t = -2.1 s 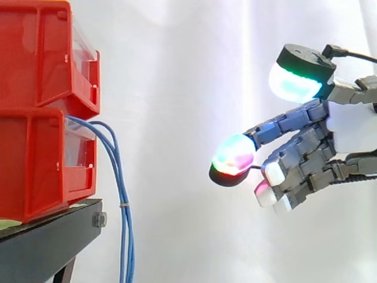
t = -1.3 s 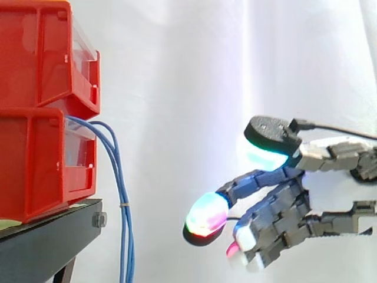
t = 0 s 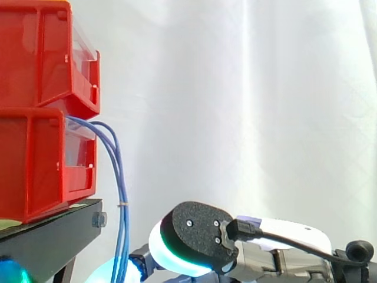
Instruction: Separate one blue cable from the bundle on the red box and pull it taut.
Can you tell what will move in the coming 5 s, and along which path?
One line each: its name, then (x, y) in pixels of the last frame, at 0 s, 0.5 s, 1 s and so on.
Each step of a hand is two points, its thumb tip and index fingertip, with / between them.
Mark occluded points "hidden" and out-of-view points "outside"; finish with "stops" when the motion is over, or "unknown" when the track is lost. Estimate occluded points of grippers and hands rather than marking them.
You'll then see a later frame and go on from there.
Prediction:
blue cable: (122, 183) (131, 185) (141, 187) (139, 186) (129, 184) (124, 183) (125, 183) (126, 183) (126, 182) (129, 182) (131, 182)
blue cable bundle: (120, 183) (128, 185) (137, 187) (135, 186) (126, 184) (119, 183) (117, 183) (117, 183) (118, 183) (123, 183) (125, 183)
five-fingered robot hand: (160, 252)/(103, 277) (164, 238)/(119, 262) (168, 223)/(135, 246) (166, 204)/(142, 227) (160, 181)/(144, 205) (173, 201)/(157, 227) (188, 231)/(162, 260) (163, 211)/(129, 238) (142, 217)/(107, 242) (135, 209)/(101, 233) (135, 212)/(104, 237)

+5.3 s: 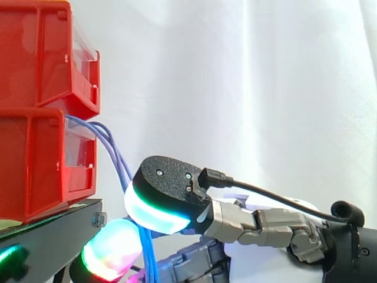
blue cable: (133, 183) (135, 183) (146, 181) (157, 178) (170, 175) (179, 170) (181, 169) (183, 162) (181, 163) (179, 164) (184, 163)
blue cable bundle: (126, 183) (127, 183) (140, 181) (153, 179) (166, 177) (176, 170) (178, 169) (179, 163) (172, 165) (164, 168) (166, 168)
five-fingered robot hand: (135, 213)/(105, 239) (135, 215)/(111, 243) (145, 203)/(124, 224) (156, 192)/(138, 203) (166, 177)/(150, 189) (165, 142)/(157, 182) (163, 157)/(158, 179) (169, 139)/(158, 170) (172, 156)/(156, 170) (174, 175)/(153, 171) (171, 161)/(157, 170)

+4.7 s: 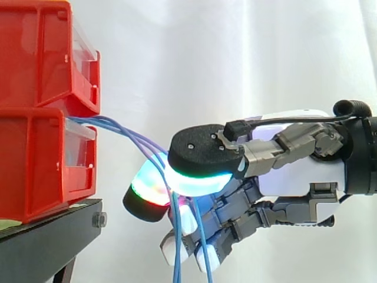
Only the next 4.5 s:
blue cable: (178, 165) (188, 161) (193, 159) (193, 154) (206, 158) (211, 160) (243, 148) (252, 152) stops
blue cable bundle: (161, 169) (167, 167) (138, 178) (124, 182) (129, 182) (130, 182) (145, 176) (149, 175) stops
five-fingered robot hand: (176, 184)/(152, 171) (168, 144)/(160, 169) (173, 143)/(163, 161) (172, 108)/(164, 158) (173, 135)/(175, 161) (183, 145)/(188, 169) (241, 139)/(245, 161) (257, 143)/(260, 165) stops

